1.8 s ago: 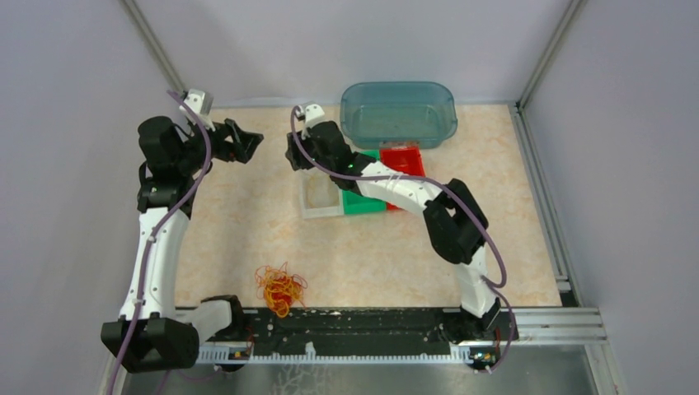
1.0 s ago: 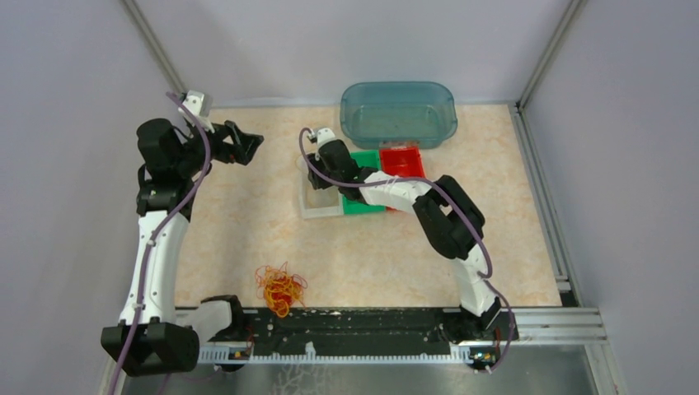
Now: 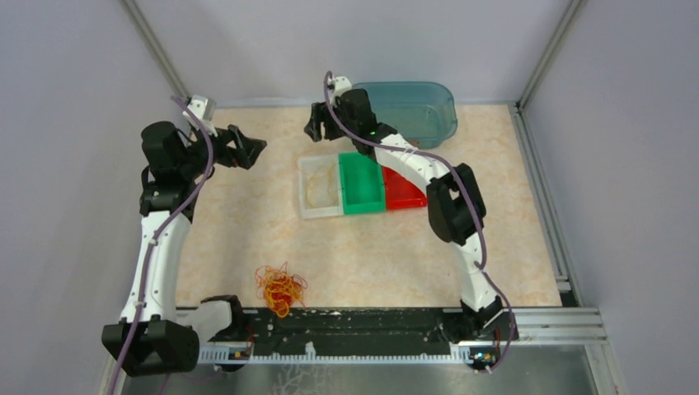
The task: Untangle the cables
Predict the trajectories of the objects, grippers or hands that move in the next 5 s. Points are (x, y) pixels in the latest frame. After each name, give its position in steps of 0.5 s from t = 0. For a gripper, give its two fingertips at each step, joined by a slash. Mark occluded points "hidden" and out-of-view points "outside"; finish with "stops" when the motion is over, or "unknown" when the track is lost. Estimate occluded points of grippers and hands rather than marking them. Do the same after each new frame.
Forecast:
robot's right gripper: (304, 131)/(321, 125) (310, 154)/(312, 154) (312, 162)/(313, 161) (316, 172)/(319, 171) (314, 132)/(329, 127) (320, 152)/(333, 146) (319, 149)/(327, 145) (318, 156)/(324, 153) (316, 177)/(319, 175) (310, 183)/(312, 182) (306, 189)/(320, 183)

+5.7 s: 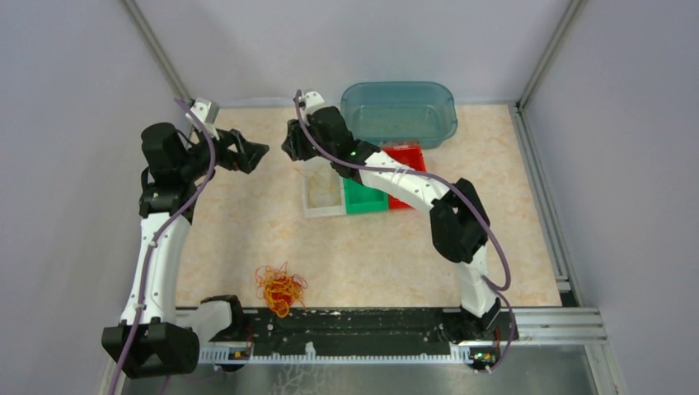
tangled orange, red and yellow cable bundle: (281, 290) (281, 290) (281, 290) (291, 280) (301, 269) (306, 264) (308, 265) (317, 264) stops
long orange cable: (281, 289) (281, 289) (281, 289) (291, 279) (301, 269) (306, 264) (308, 265) (315, 263) (314, 261) (314, 257) (313, 253)
looped orange cable: (281, 290) (281, 290) (281, 290) (291, 280) (301, 271) (306, 267) (308, 267) (315, 266) (315, 265) stops
robot's left gripper: (241, 135)/(267, 145) (243, 137)/(269, 149) (243, 141)/(268, 153) (239, 139)/(265, 151) (238, 139)/(264, 152) (251, 166)/(273, 183) (256, 176)/(275, 195) (279, 204)/(293, 228) (301, 221)/(310, 242) (304, 233)/(310, 248) (309, 236)/(309, 236)
robot's right gripper: (283, 148)/(292, 144) (308, 188)/(313, 186) (291, 205)/(304, 186) (279, 291)/(281, 272) (311, 255)/(311, 254) (314, 250)/(323, 234) (298, 242)/(305, 229) (334, 266)/(338, 261) (330, 258)/(333, 254) stops

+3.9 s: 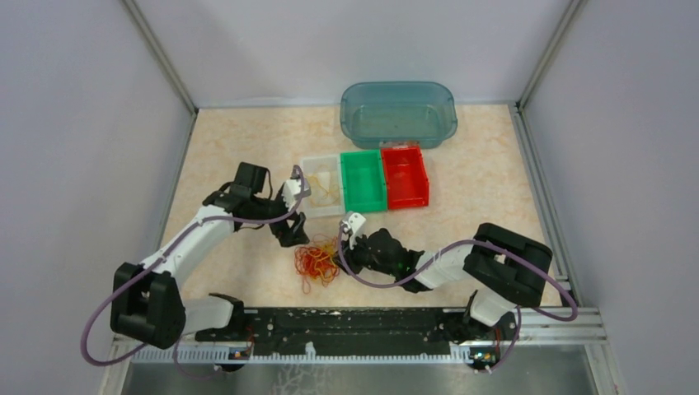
tangled orange, red and yellow cable bundle: (318, 263) (317, 261) (317, 259) (317, 256) (317, 252) (318, 248) (313, 252) (307, 256) stops
long orange cable: (315, 262) (314, 258) (313, 254) (312, 250) (310, 236) (307, 221) (280, 191) (253, 161) (228, 135) (265, 175) (283, 180)
looped orange cable: (315, 265) (315, 263) (315, 260) (315, 258) (315, 253) (316, 248) (293, 227) (270, 206) (249, 189) (273, 219) (293, 216)
robot's left gripper: (299, 219)/(309, 240) (304, 232)/(311, 247) (309, 238)/(309, 238) (305, 215)/(305, 215) (298, 195)/(298, 195) (292, 179)/(292, 179) (276, 145)/(276, 145) (227, 85)/(227, 85) (169, 44)/(169, 44) (243, 107)/(243, 107) (258, 124)/(258, 124)
robot's right gripper: (330, 258)/(333, 254) (330, 257)/(333, 253) (330, 255)/(333, 251) (333, 256)/(336, 252) (321, 240)/(334, 225) (291, 226)/(303, 206) (285, 231)/(294, 217) (296, 248)/(305, 236) (305, 254)/(314, 244) (290, 213)/(302, 181) (271, 206)/(281, 178)

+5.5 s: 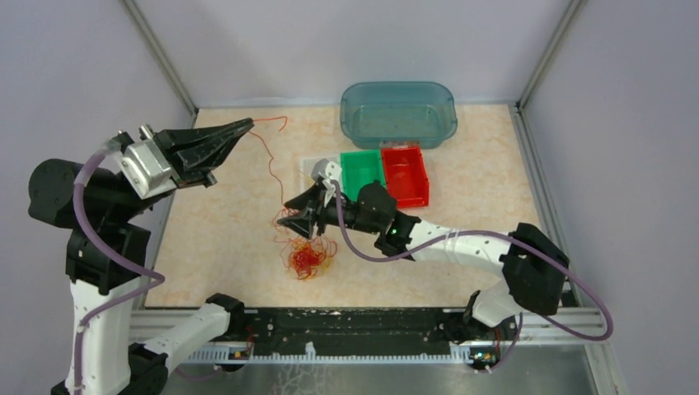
long orange cable: (275, 185) (264, 169) (260, 169) (263, 167) (282, 176) (280, 179) (284, 172) (339, 176) (379, 172) (397, 173) (403, 174)
looped orange cable: (287, 228) (279, 216) (289, 289) (288, 296) stops
robot's left gripper: (252, 119)/(252, 119) (224, 98)/(224, 98) (225, 94)/(225, 94) (228, 95)/(228, 95) (261, 113)/(261, 113) (256, 117)/(256, 117) (258, 119)/(258, 119) (279, 148)/(299, 186) (280, 170)/(298, 204) stops
robot's right gripper: (278, 218)/(284, 204) (290, 237)/(296, 227) (297, 235)/(304, 223) (298, 228)/(313, 202) (274, 198)/(286, 166) (270, 193)/(279, 176) (281, 177)/(281, 177) (338, 143)/(339, 143) (390, 142)/(391, 142) (415, 141)/(415, 141) (418, 147)/(419, 147)

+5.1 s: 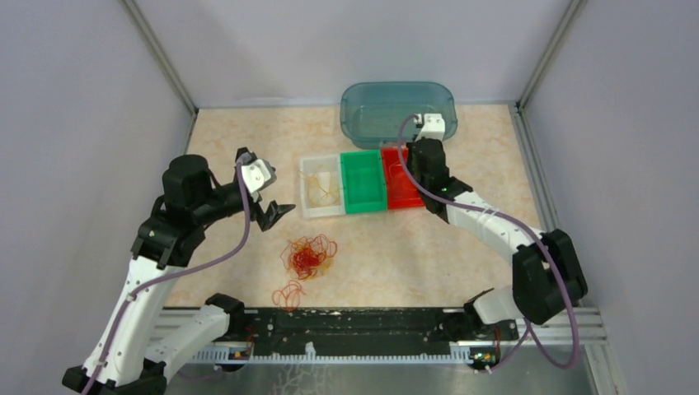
looped orange cable: (288, 296) (288, 296) (288, 296) (288, 296) (288, 296) (288, 296) hidden hidden (294, 206) (335, 197) (402, 182)
robot's left gripper: (276, 171)/(295, 204) (274, 169)/(294, 203) (274, 169)/(294, 203) (275, 168)/(294, 202) (268, 162)/(291, 190) (249, 154)/(274, 172) (250, 149)/(276, 166) (250, 148)/(275, 166) (250, 148)/(276, 165) (253, 151)/(278, 169) (256, 152)/(279, 172)
robot's right gripper: (415, 151)/(416, 151) (412, 154)/(412, 154) (407, 154)/(413, 154) (406, 151)/(415, 151) (330, 198)/(341, 184) (290, 296)/(284, 272) (291, 308)/(284, 295) (285, 298)/(285, 298) (265, 239)/(265, 238) (353, 153)/(353, 152) (404, 147)/(404, 147)

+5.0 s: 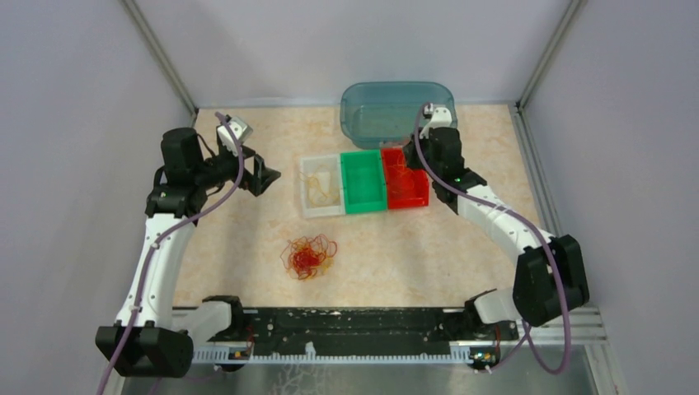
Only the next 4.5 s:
tangled orange, red and yellow cable bundle: (309, 256) (309, 256) (309, 256) (309, 256) (309, 256) (309, 256) (309, 251) (308, 245) (308, 238) (302, 232)
robot's left gripper: (256, 152)/(279, 172) (257, 154)/(280, 175) (258, 158)/(280, 179) (262, 166)/(282, 188) (267, 176)/(285, 201) (270, 183)/(286, 209) (269, 183)/(286, 208) (276, 188)/(289, 218) (283, 207)/(291, 238) (286, 220)/(290, 239)
robot's right gripper: (404, 148)/(405, 148) (407, 151)/(407, 151) (406, 150)/(407, 150) (395, 153)/(408, 153) (366, 156)/(392, 150) (312, 247)/(327, 232) (316, 250)/(316, 249) (304, 227)/(304, 226) (287, 208)/(288, 208) (283, 203)/(283, 203)

